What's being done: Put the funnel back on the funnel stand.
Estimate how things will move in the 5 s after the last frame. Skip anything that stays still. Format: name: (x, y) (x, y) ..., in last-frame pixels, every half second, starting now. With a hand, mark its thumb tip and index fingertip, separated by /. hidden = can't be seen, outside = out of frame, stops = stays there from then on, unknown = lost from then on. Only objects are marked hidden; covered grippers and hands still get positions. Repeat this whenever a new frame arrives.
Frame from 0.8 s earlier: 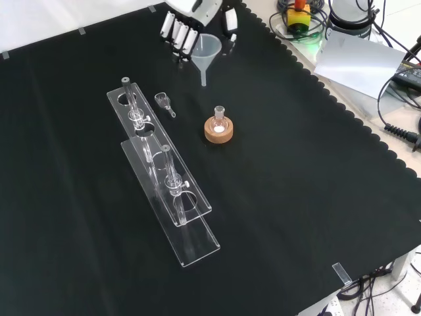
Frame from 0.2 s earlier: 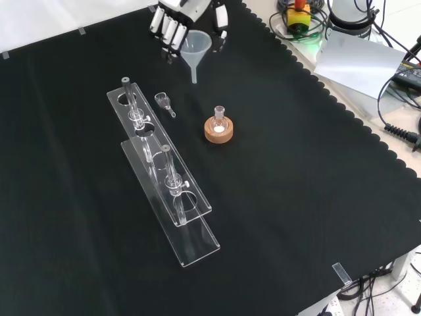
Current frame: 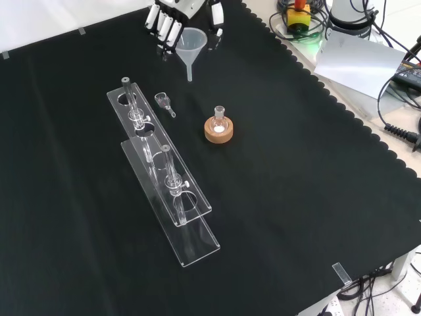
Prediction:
translucent plastic funnel: (189, 47) (173, 43) (151, 39) (121, 35) (118, 53) (121, 61) (123, 67) (121, 71) (121, 74) (120, 80) (118, 81)
white five-fingered robot hand: (211, 48)/(164, 59) (195, 44)/(147, 53) (173, 41)/(123, 49) (145, 38)/(91, 42) (141, 55)/(89, 64) (143, 62)/(93, 72) (145, 68)/(96, 80) (144, 72)/(95, 84) (143, 75)/(95, 88) (141, 81)/(94, 93) (140, 82)/(89, 95)

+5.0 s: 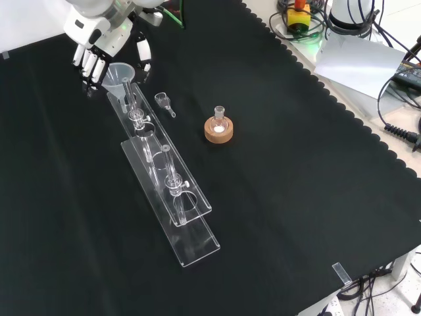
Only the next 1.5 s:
translucent plastic funnel: (118, 81) (122, 89) stops
white five-fingered robot hand: (140, 82)/(89, 95) (147, 80)/(91, 93) (162, 67)/(103, 76) (186, 40)/(130, 42)

